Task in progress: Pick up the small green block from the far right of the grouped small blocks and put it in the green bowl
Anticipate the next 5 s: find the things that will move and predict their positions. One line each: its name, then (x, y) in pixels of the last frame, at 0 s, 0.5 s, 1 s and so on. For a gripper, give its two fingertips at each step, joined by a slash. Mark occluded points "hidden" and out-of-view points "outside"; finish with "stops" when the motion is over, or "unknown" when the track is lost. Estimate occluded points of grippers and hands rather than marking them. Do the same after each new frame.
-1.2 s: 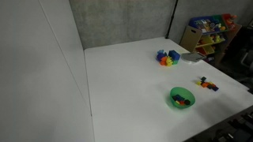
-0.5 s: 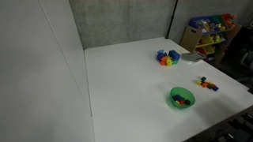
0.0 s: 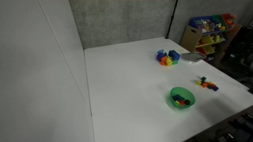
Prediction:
small green block: (204, 79) (204, 79) (204, 79) (204, 79) (204, 79) (203, 78) (202, 74) (198, 71) (197, 79) (194, 89) (189, 99)
gripper: (244, 59)/(231, 61) (229, 64)/(218, 66) (222, 68)/(211, 69) (216, 73)/(206, 75) (212, 76)/(202, 77) (207, 78)/(203, 79) (204, 73)/(201, 73) (199, 70)/(196, 70) (199, 78)/(196, 79) (198, 87)/(194, 88) (208, 84)/(197, 88)

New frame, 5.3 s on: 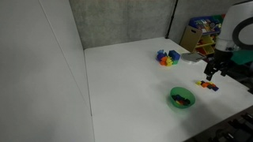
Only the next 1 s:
gripper: (223, 76)/(209, 80) (251, 56)/(237, 59) outside

